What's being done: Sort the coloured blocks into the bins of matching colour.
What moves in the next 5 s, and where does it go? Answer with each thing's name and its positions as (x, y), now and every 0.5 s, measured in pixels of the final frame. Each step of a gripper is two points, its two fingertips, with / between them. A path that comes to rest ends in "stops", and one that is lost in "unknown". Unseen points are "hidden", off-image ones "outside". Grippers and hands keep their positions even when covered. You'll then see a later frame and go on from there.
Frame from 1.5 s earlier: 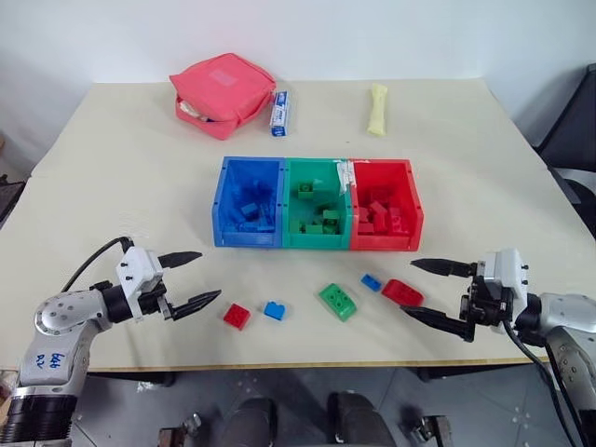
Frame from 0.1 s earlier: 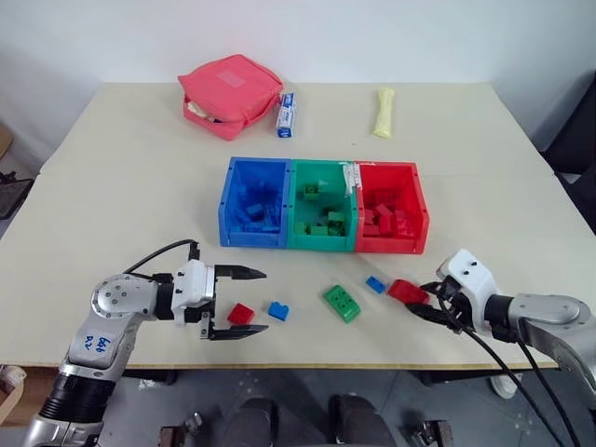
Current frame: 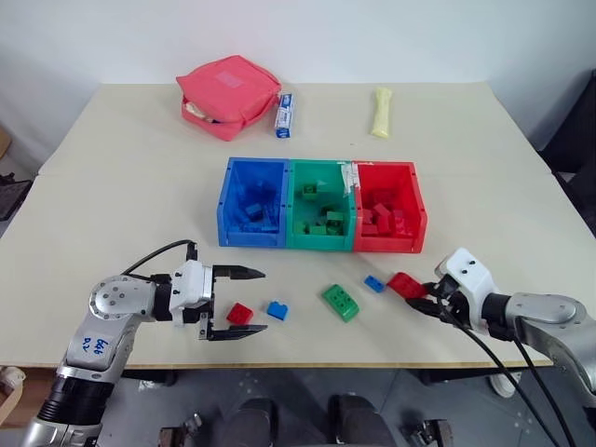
rounded red block: (407, 287) (397, 252) (387, 217) (379, 196) (375, 196) hidden hidden (368, 193) (367, 193) (366, 193) (374, 194)
small blue block: (373, 283) (375, 284) (376, 285) (377, 285) (373, 283) (319, 248) (264, 212) (242, 207) (242, 207) (242, 208) (249, 206)
left gripper: (266, 276)/(268, 327) (256, 263)/(265, 312) (246, 251)/(261, 297) (254, 257)/(263, 306) (255, 267)/(260, 316) (220, 268)/(235, 309) (185, 268)/(210, 302) (192, 270)/(215, 306) (244, 263)/(253, 309) (267, 264)/(268, 313) (257, 272)/(259, 319)
right gripper: (418, 286)/(405, 300) (418, 260)/(402, 281) (418, 234)/(398, 262) (429, 251)/(408, 284) (397, 272)/(377, 303) (334, 239)/(319, 261) (271, 205)/(262, 220) (288, 203)/(275, 224) (393, 231)/(372, 266) (430, 283)/(411, 321) (348, 288)/(332, 318)

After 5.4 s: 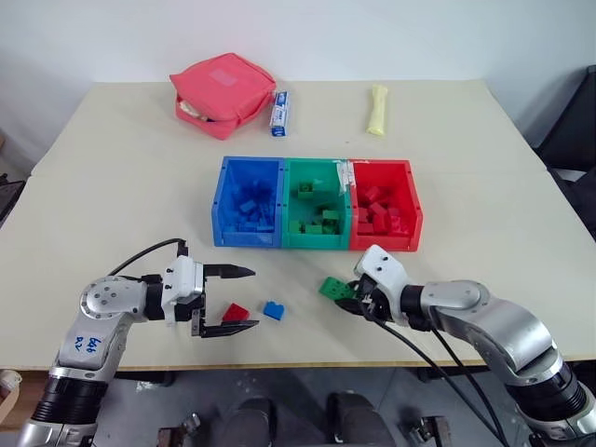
green block: (338, 291) (324, 262) (309, 232) (301, 209) (307, 209) stops
blue two-stud block: (273, 311) (271, 311) (269, 312) (269, 312) (274, 312) (279, 311) (271, 279) (256, 225) (249, 203) stops
left gripper: (256, 273)/(260, 321) (233, 268)/(239, 314) (210, 264)/(218, 306) (197, 265)/(206, 305) (235, 283)/(239, 311) (274, 300)/(272, 317) (271, 264)/(276, 282) (252, 199)/(273, 221) (208, 212)/(229, 242) (205, 271)/(208, 312) (245, 297)/(235, 330)
right gripper: (345, 285)/(333, 301) (364, 276)/(353, 303) (382, 268)/(373, 305) (400, 267)/(393, 316) (394, 276)/(387, 327) (387, 285)/(380, 338) (392, 269)/(379, 319) (402, 240)/(381, 287) (388, 244)/(372, 294) (375, 270)/(369, 322) (382, 283)/(375, 334)

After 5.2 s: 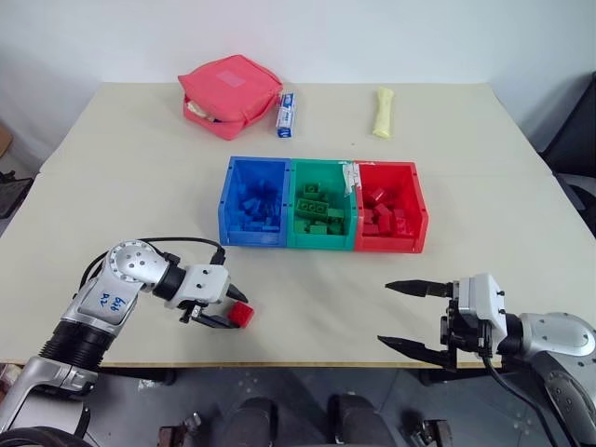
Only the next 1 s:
square red block: (240, 315) (338, 213) (387, 187)
left gripper: (249, 302)/(237, 326) (339, 203)/(342, 225) (385, 176)/(398, 197)
right gripper: (385, 285)/(376, 336) (440, 251)/(405, 284) (468, 246)/(422, 269)

